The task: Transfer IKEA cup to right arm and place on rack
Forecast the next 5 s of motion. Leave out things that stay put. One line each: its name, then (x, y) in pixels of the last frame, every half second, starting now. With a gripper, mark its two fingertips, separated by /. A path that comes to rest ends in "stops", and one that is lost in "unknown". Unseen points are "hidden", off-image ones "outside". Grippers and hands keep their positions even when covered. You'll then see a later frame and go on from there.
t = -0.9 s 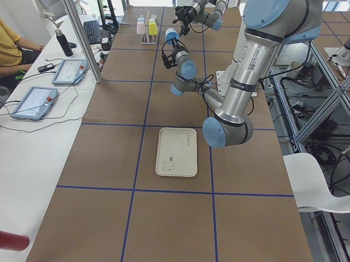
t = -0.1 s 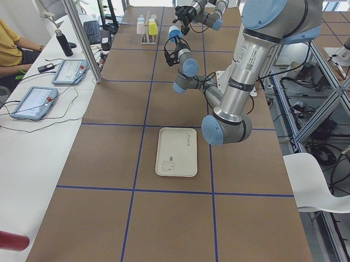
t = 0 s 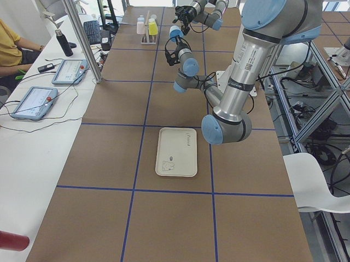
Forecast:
light blue IKEA cup: (176, 33) (176, 32) (177, 31) (174, 31) (167, 31) (161, 31) (153, 23) (144, 12) (136, 2) (139, 6) (141, 10)
robot's left gripper: (177, 39)/(177, 39) (178, 38)/(178, 37) (179, 37)/(179, 36) (180, 40)/(178, 33) (177, 47)/(174, 33) (168, 58)/(167, 44) (166, 64)/(165, 49) stops
robot's right gripper: (174, 24)/(178, 36) (174, 23)/(178, 36) (173, 26)/(177, 35) (173, 25)/(177, 35) (171, 25)/(174, 34) (162, 26)/(163, 31) (145, 11)/(147, 10) outside outside (136, 4)/(138, 1) (138, 7)/(140, 3)

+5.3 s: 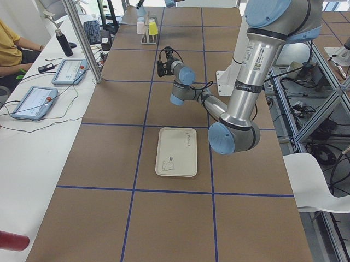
robot's left gripper: (166, 65)/(165, 50) (165, 65)/(165, 51) (165, 65)/(164, 51) (165, 65)/(164, 51) (156, 75)/(159, 60) (136, 108)/(145, 95) (130, 138)/(141, 126) (137, 156)/(147, 142) (141, 162)/(151, 147) (141, 153)/(151, 139) (140, 149)/(151, 135)
robot's right gripper: (138, 9)/(140, 5) (138, 12)/(140, 8) (138, 13)/(140, 9) (139, 14)/(141, 9) (139, 12)/(140, 6) (151, 6)/outside (167, 6)/(164, 1) (174, 5)/(171, 0) (177, 5)/(174, 0) (178, 6)/(176, 1) (179, 4)/outside

